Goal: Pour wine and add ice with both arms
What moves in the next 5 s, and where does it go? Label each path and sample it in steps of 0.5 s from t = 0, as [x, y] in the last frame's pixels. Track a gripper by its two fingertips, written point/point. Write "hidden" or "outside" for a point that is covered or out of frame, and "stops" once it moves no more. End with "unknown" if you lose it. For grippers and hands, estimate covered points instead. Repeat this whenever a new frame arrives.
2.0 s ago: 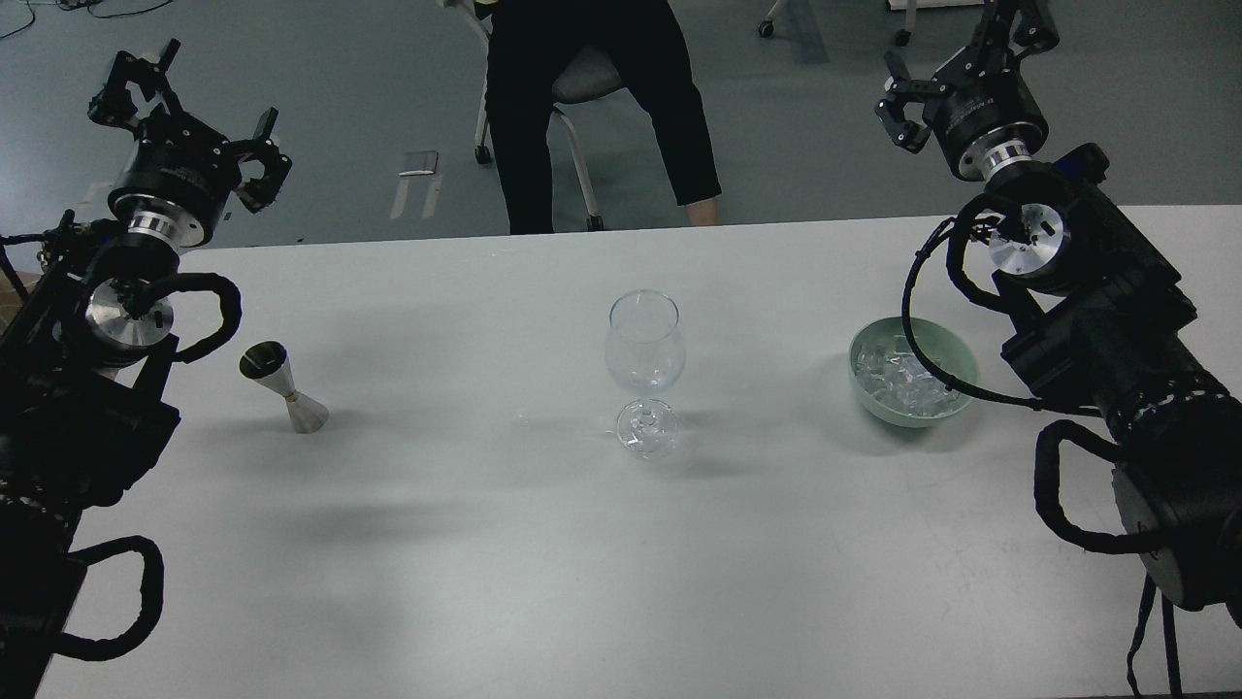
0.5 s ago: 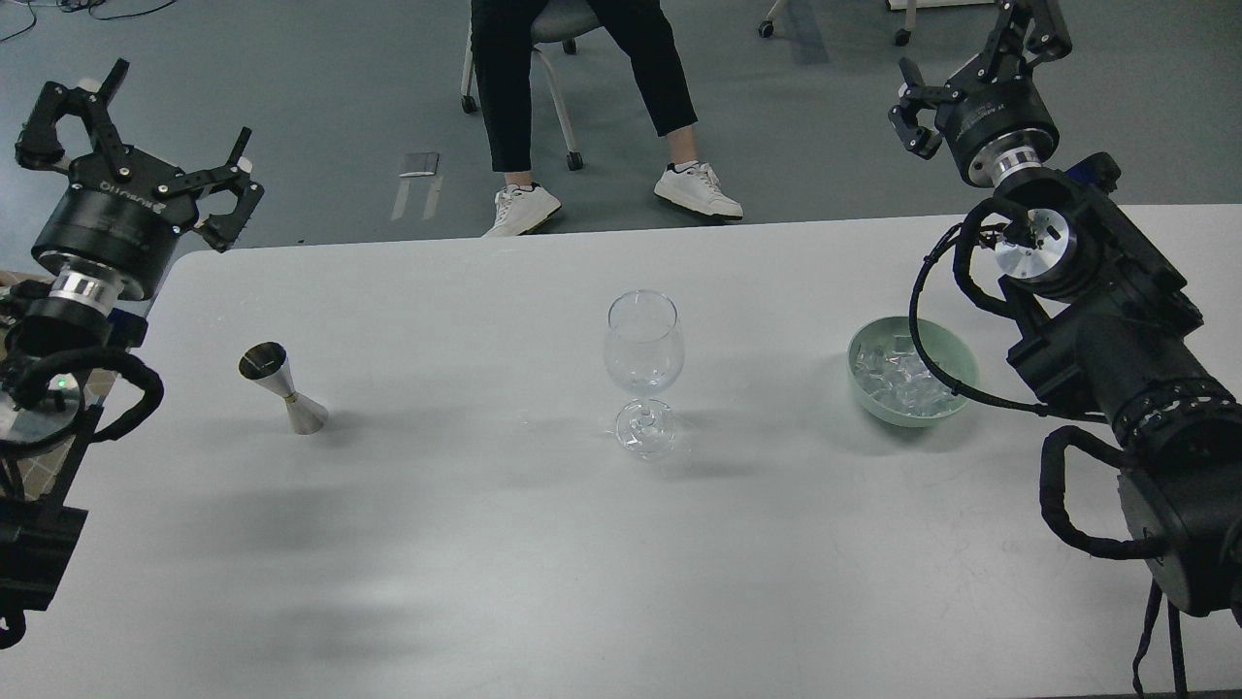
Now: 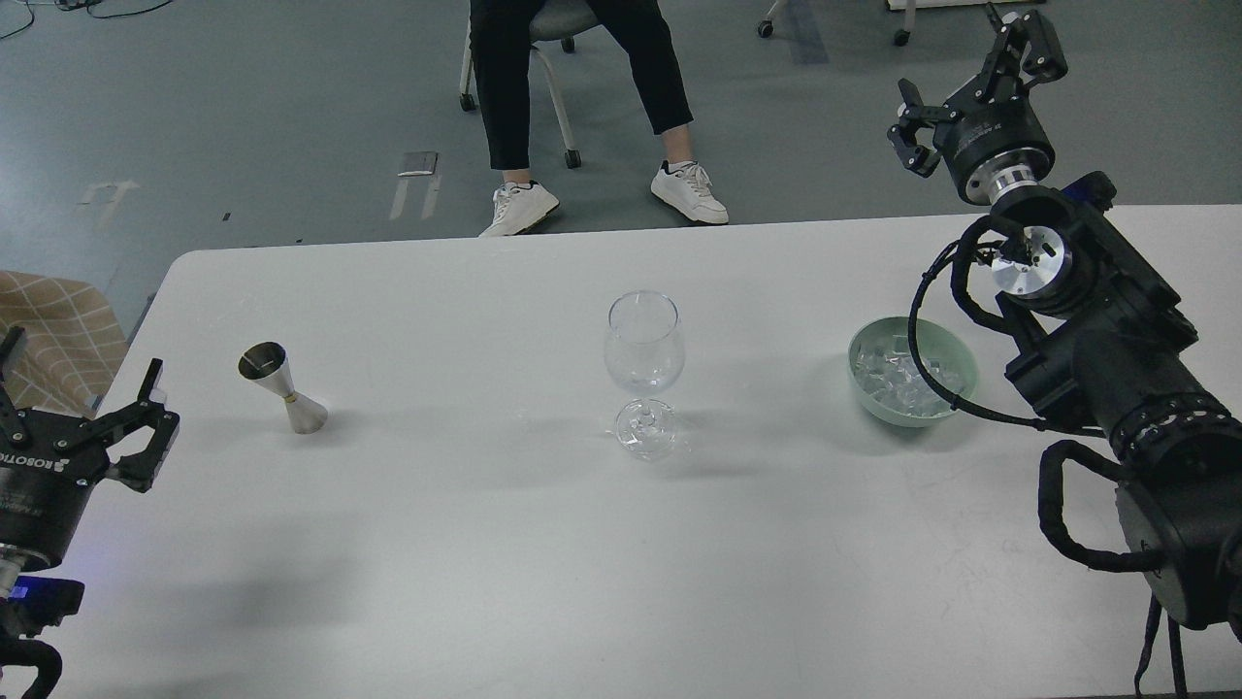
steel jigger: [283, 388] [283, 388] [283, 388] [283, 388] [284, 388] [287, 386] [282, 381] [273, 347] [264, 278] [318, 241] [416, 258]
robot's left gripper: [22, 324]/[148, 353] [75, 465]/[162, 475] [182, 437]/[249, 446] [233, 401]/[289, 408] [255, 384]/[307, 389] [262, 373]/[310, 378] [273, 351]/[293, 353] [267, 335]/[285, 337] [237, 270]/[251, 272] [339, 214]/[347, 217] [440, 255]/[447, 258]
robot's right gripper: [985, 10]/[906, 79] [984, 19]/[906, 87] [1001, 39]/[925, 106] [1016, 41]/[940, 107] [1022, 39]/[945, 106] [1021, 43]/[945, 109] [1041, 47]/[964, 113] [1049, 51]/[972, 117] [1050, 50]/[972, 116] [1055, 51]/[977, 117] [1078, 58]/[999, 124]

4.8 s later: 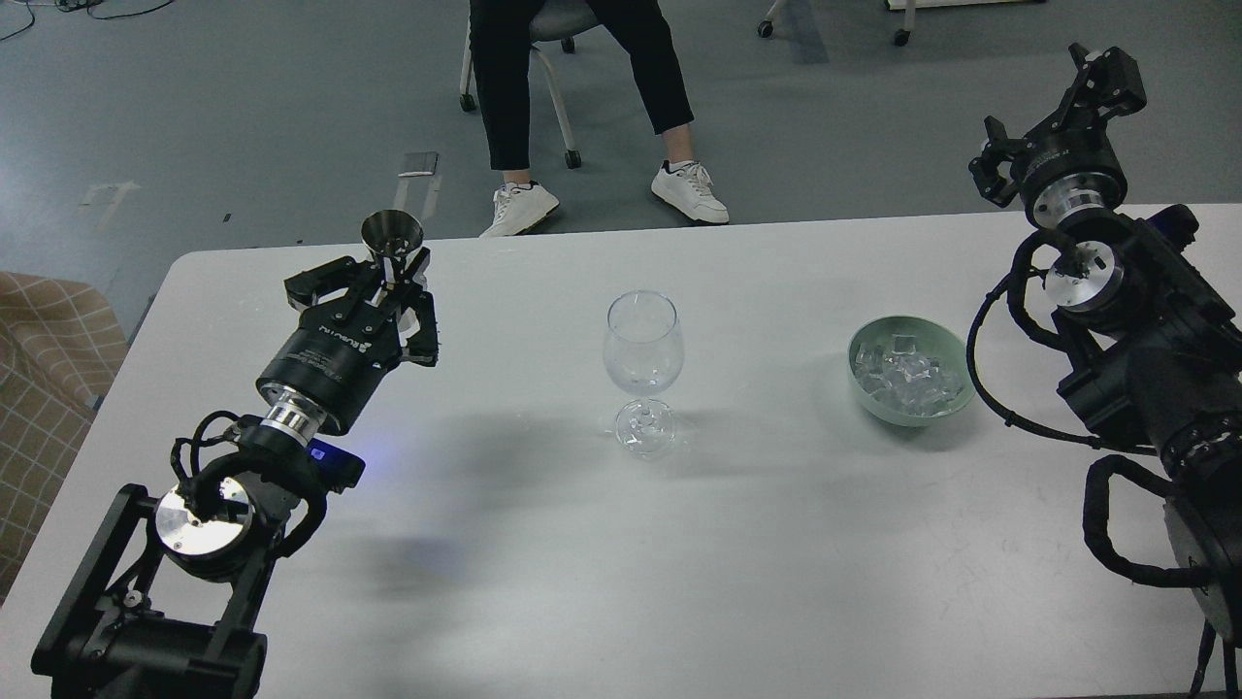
steel jigger: [396, 260] [461, 254] [523, 249] [557, 262] [571, 276] [575, 258] [581, 254] [584, 230] [587, 207] [584, 195] [574, 166]
robot's left gripper: [410, 246]/[417, 249] [486, 245]/[493, 248] [534, 234]/[540, 239] [570, 242]/[576, 246] [578, 263]/[583, 268] [570, 241]/[574, 247] [570, 227]/[574, 233] [576, 204]/[579, 211] [582, 170]/[584, 177] [570, 158]/[571, 165] [577, 108]/[576, 115]
robot's right gripper: [1072, 52]/[993, 118] [1090, 64]/[1010, 130] [1095, 63]/[1014, 129] stops

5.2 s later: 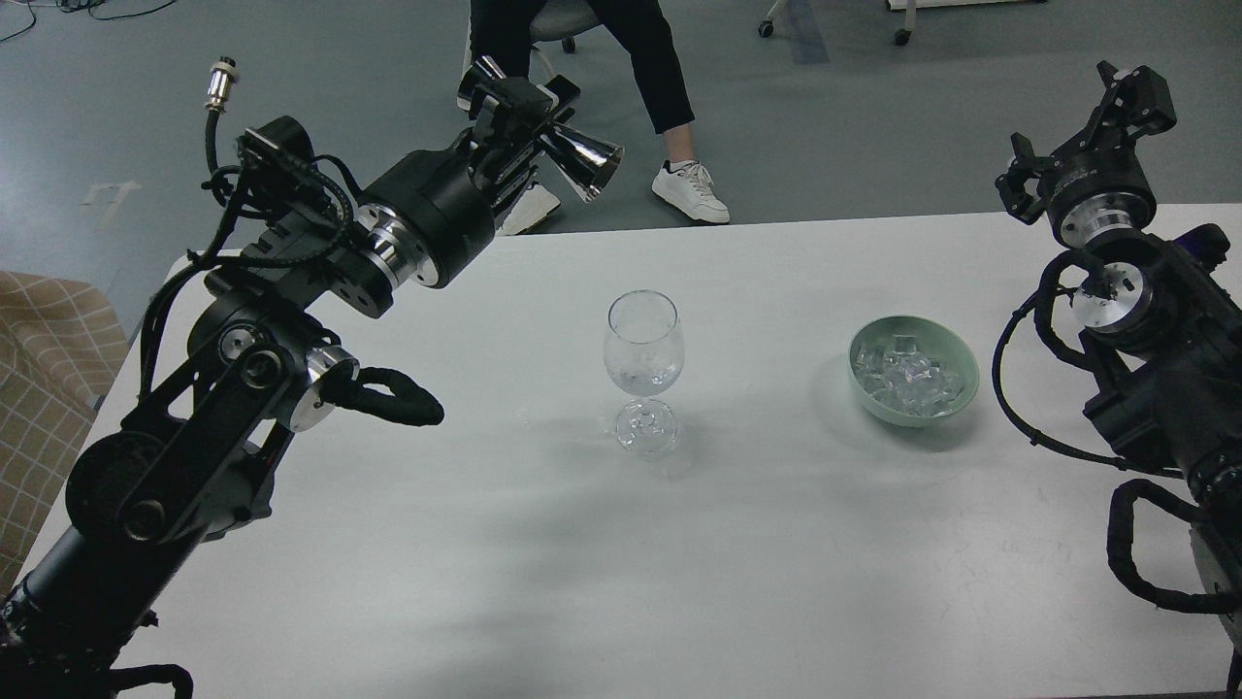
steel jigger: [569, 148] [495, 157] [276, 185] [228, 287] [256, 304] [269, 328] [287, 347] stops
robot's left gripper: [568, 91]/[567, 98] [475, 111]/[477, 119] [250, 172]/[258, 175] [233, 275]/[240, 275] [245, 291]/[277, 292] [239, 293]/[292, 295] [246, 283]/[305, 287] [194, 184]/[285, 196] [171, 75]/[278, 114] [183, 36]/[286, 95] [237, 81]/[323, 143]
robot's right gripper: [1101, 69]/[1020, 134] [1099, 71]/[1019, 137] [1111, 98]/[1033, 162] [1115, 120]/[1040, 184] [1128, 124]/[1053, 188] [1129, 128]/[1053, 191] [1129, 126]/[1054, 189] [1130, 115]/[1053, 179] [1151, 33]/[1067, 107] [1139, 5]/[1092, 92] [994, 85]/[1042, 117]

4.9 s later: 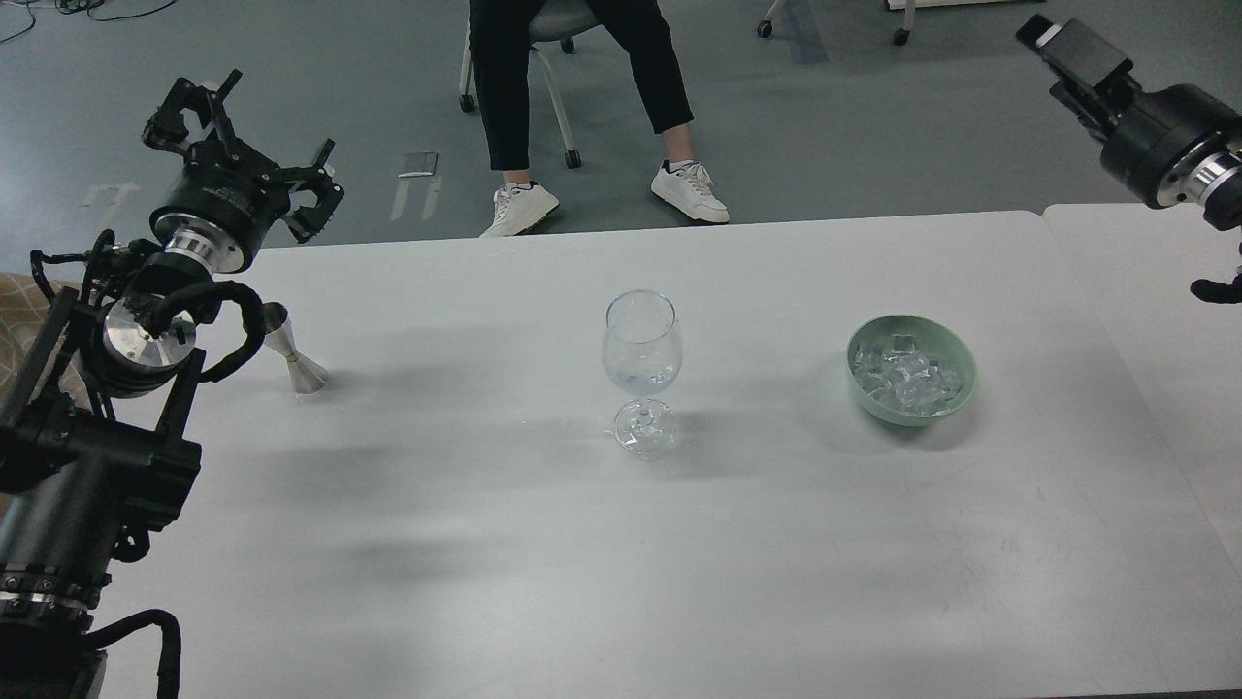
clear ice cube: [900, 365] [900, 365] [900, 365] [900, 365] [900, 365] [900, 365] [900, 365] [900, 365] [903, 364] [909, 356] [876, 259]
robot's left gripper: [236, 78]/[322, 140] [242, 94]/[322, 159] [252, 99]/[332, 163] [253, 102]/[332, 165] [256, 96]/[337, 159] [252, 99]/[333, 161] [253, 103]/[334, 164] [246, 109]/[328, 169] stops
robot's right gripper: [1016, 44]/[1051, 91] [906, 248]/[961, 234] [867, 326]/[911, 307] [890, 339]/[927, 322] [915, 368]/[953, 351] [908, 356]/[946, 339] [896, 363]/[933, 347] [889, 367]/[917, 354] [897, 361]/[902, 359] [904, 363]/[907, 362] [874, 239]/[874, 239]

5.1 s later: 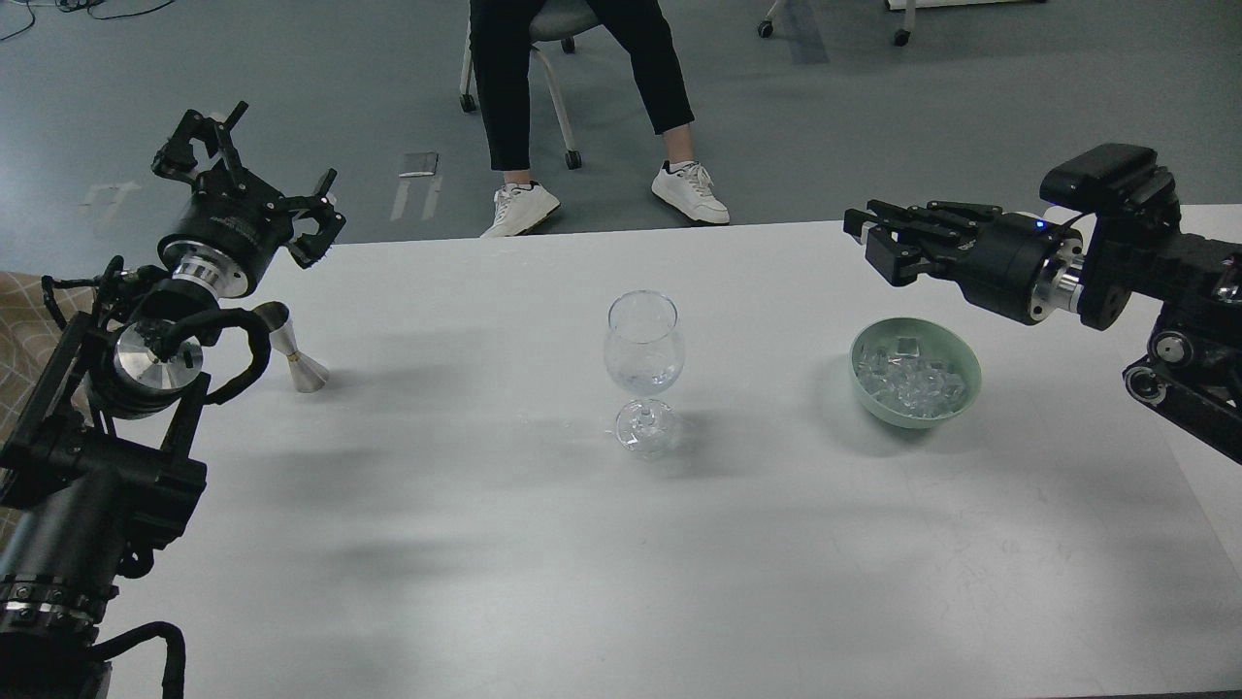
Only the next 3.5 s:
clear ice cube: [866, 231] [705, 233] [643, 276] [646, 282] [644, 357] [644, 367] stops
robot's left gripper: [241, 108]/[323, 168] [239, 108]/[321, 168] [238, 108]/[320, 169] [228, 106]/[312, 166] [225, 103]/[310, 163] [219, 100]/[306, 160] [208, 66]/[297, 131] [215, 35]/[309, 102]
robot's right gripper: [842, 213]/[843, 213] [680, 221]/[681, 220] [626, 267]/[629, 265] [625, 276]/[639, 266] [622, 282]/[646, 265] [609, 251]/[670, 213] outside outside

